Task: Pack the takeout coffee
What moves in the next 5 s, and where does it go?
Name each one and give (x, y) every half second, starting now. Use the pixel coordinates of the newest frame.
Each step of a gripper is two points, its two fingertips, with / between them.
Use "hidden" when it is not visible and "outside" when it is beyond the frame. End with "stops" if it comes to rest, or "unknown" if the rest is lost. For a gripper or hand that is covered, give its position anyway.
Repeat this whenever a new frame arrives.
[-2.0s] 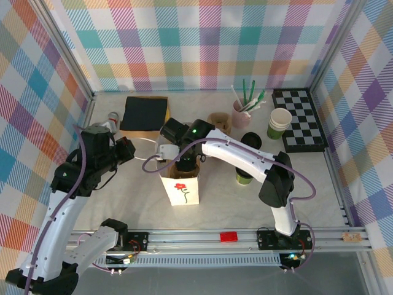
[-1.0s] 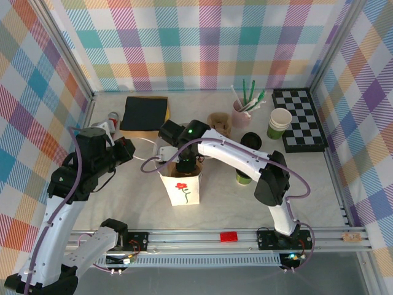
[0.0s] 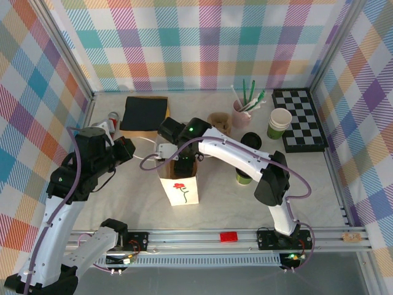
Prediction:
brown pulp cup carrier: (184, 172) (184, 172) (184, 172) (184, 172) (184, 172) (183, 171) (179, 166) (174, 161) (180, 159) (186, 162) (185, 168)
robot's left gripper: (131, 143)/(131, 143) (132, 143)/(132, 143) (133, 142)/(139, 139) (132, 128)/(149, 124) (148, 125)/(162, 124) (158, 132)/(162, 132) (160, 128)/(161, 128) (153, 135)/(153, 135) (159, 137)/(159, 137) (168, 134)/(168, 134) (169, 134)/(170, 134)
robot's right gripper: (183, 172)/(184, 155) (180, 169)/(182, 148) (172, 159)/(176, 133) (188, 122)/(205, 103) (190, 129)/(202, 119) (193, 132)/(198, 128) (188, 129)/(188, 129) (185, 137)/(185, 137) (188, 135)/(188, 135) (191, 137)/(191, 137) (197, 142)/(210, 131)

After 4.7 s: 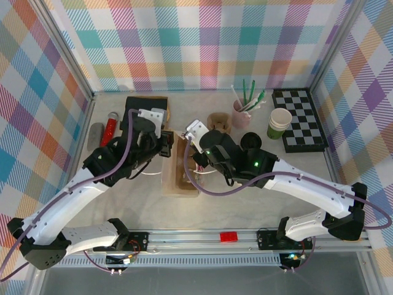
white paper bag with rose: (181, 163) (179, 164) (177, 164) (174, 163) (174, 159) (174, 155) (176, 150) (181, 155) (178, 159) stops
brown pulp cup carrier: (187, 166) (183, 169) (180, 171) (178, 170) (175, 168) (172, 164) (172, 157) (183, 165) stops
robot's left gripper: (171, 133)/(171, 133) (166, 134)/(166, 134) (147, 120)/(169, 118) (136, 155)/(159, 155) (149, 154)/(157, 154) (159, 140)/(159, 140) (159, 134)/(159, 134) (163, 138)/(164, 138) (159, 142)/(171, 139) (148, 130)/(169, 124) (112, 135)/(138, 126)
robot's right gripper: (194, 140)/(197, 137) (197, 141)/(214, 127) (197, 143)/(214, 128) (191, 149)/(205, 137) (195, 152)/(200, 148) (200, 147)/(203, 145) (204, 144)/(207, 142) (206, 143)/(210, 140) (202, 145)/(214, 137) (200, 147)/(214, 138) (196, 151)/(211, 142)

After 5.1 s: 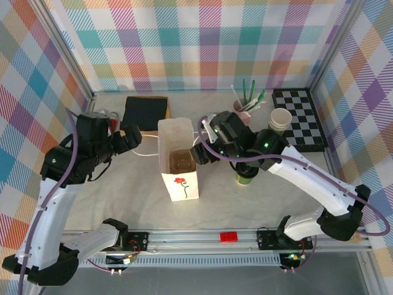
white paper bag with rose: (178, 159) (179, 159) (187, 158) (196, 157) stops
brown pulp cup carrier: (183, 168) (183, 168) (190, 167) (197, 166) stops
robot's left gripper: (110, 143)/(135, 133) (130, 148)/(141, 144) (141, 147)/(143, 146) (140, 151)/(150, 146) (134, 141)/(150, 135) (138, 143)/(153, 137) (136, 152)/(151, 146) stops
robot's right gripper: (194, 151)/(209, 142) (193, 142)/(198, 140) (204, 136)/(205, 135) (201, 143)/(214, 138) (219, 141)/(246, 138) (250, 147)/(274, 156) (247, 155)/(268, 166) (240, 156)/(261, 166) (237, 158)/(259, 168) (237, 162)/(258, 171) (236, 161)/(257, 170)

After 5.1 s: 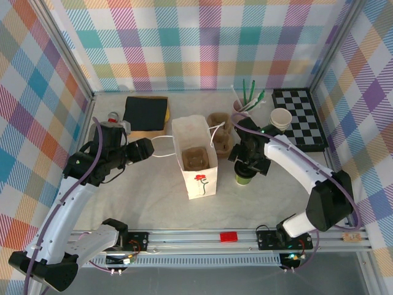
robot's right gripper: (236, 161)/(257, 170) (236, 161)/(257, 170) (236, 163)/(257, 172) (235, 165)/(257, 174) (234, 166)/(256, 175) stops

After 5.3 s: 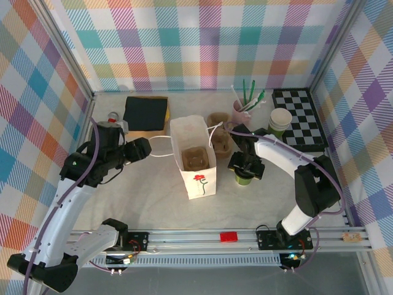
white paper bag with rose: (195, 157) (196, 157) (196, 157) (196, 157) (196, 157) (196, 157) (196, 157) (197, 157) (199, 157) (201, 159) (203, 163)
brown pulp cup carrier: (197, 166) (197, 166) (197, 166) (197, 166) (197, 166) (197, 166) (197, 166) (197, 166) (198, 166) (200, 168) (203, 172)
green coffee cup with black lid: (244, 172) (246, 168) (248, 163) (231, 155) (214, 146) (204, 144) (200, 147) (198, 152) (199, 157) (203, 162) (207, 167)
robot's left gripper: (132, 151)/(147, 146) (128, 131)/(145, 127) (148, 104)/(165, 103) (156, 111)/(172, 112) (167, 118)/(182, 120) (171, 125)/(182, 127) (173, 131)/(180, 132) (167, 132)/(176, 134) (150, 132)/(166, 134) (161, 142)/(166, 142) (155, 146)/(165, 147)
robot's right gripper: (235, 170)/(253, 176) (236, 159)/(256, 161) (235, 164)/(256, 160) (229, 162)/(249, 155) (199, 144)/(218, 137) (186, 146)/(208, 138) (183, 147)/(205, 138) (186, 152)/(206, 143) (189, 154)/(209, 145) (192, 162)/(212, 154) (197, 171)/(217, 162)

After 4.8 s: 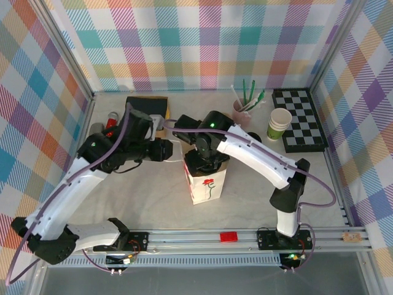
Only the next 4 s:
robot's left gripper: (161, 148)/(170, 148) (154, 143)/(167, 143) (157, 143)/(170, 143) (160, 146)/(170, 147) (165, 147)/(173, 147) (164, 147)/(170, 147) stops

